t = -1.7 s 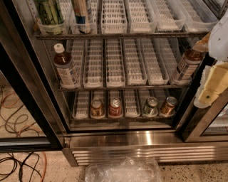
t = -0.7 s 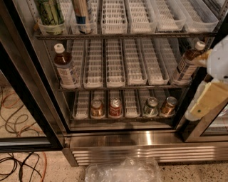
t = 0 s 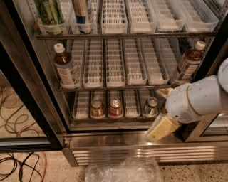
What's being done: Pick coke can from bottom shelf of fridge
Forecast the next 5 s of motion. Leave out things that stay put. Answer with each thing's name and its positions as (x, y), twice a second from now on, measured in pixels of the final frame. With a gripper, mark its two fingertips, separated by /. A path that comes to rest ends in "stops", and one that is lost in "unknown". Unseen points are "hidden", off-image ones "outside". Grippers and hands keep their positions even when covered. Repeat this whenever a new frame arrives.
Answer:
robot gripper with yellow fingers: (146, 139)/(156, 91) (144, 135)/(156, 87) (135, 143)/(150, 96) (120, 158)/(137, 112) (111, 163)/(128, 121) (107, 163)/(126, 124) (105, 162)/(125, 124) (106, 153)/(128, 117) (105, 151)/(128, 116) (103, 149)/(129, 119) (100, 146)/(130, 121)

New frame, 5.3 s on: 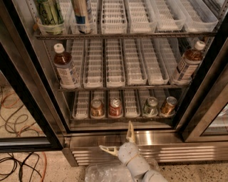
robot gripper with yellow fingers: (100, 146)/(130, 121) (98, 137)/(133, 118) (97, 131)/(135, 116) (97, 130)/(135, 117) (95, 129)/(134, 119) (95, 130)/(133, 122) (97, 128)/(129, 121) (101, 125)/(125, 120) (100, 125)/(126, 121) (100, 122)/(125, 117) (101, 118)/(124, 114)

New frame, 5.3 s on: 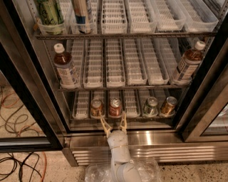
red coke can: (115, 107) (115, 107) (115, 107) (115, 107) (115, 107) (116, 107) (116, 106) (115, 106) (115, 104) (115, 102) (115, 101)
robot gripper with yellow fingers: (101, 115)/(124, 112) (102, 112)/(125, 109) (103, 109)/(126, 107) (104, 106)/(127, 104) (105, 103)/(126, 102) (106, 103)/(125, 101) (107, 102)/(124, 101) (107, 102)/(123, 100) (106, 99)/(122, 98) (106, 98)/(122, 96) (107, 97)/(123, 95)

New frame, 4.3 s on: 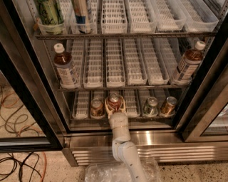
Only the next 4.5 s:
red coke can: (115, 102) (115, 102) (115, 101) (116, 101) (118, 105) (120, 110) (121, 116) (123, 123) (126, 128) (128, 136)
robot gripper with yellow fingers: (106, 98)/(122, 96) (106, 97)/(122, 95) (107, 96)/(123, 94) (107, 97)/(124, 95) (109, 103)/(126, 99) (110, 109)/(127, 103) (112, 118)/(127, 107) (114, 124)/(128, 114) (116, 131)/(129, 119) (118, 141)/(130, 126)

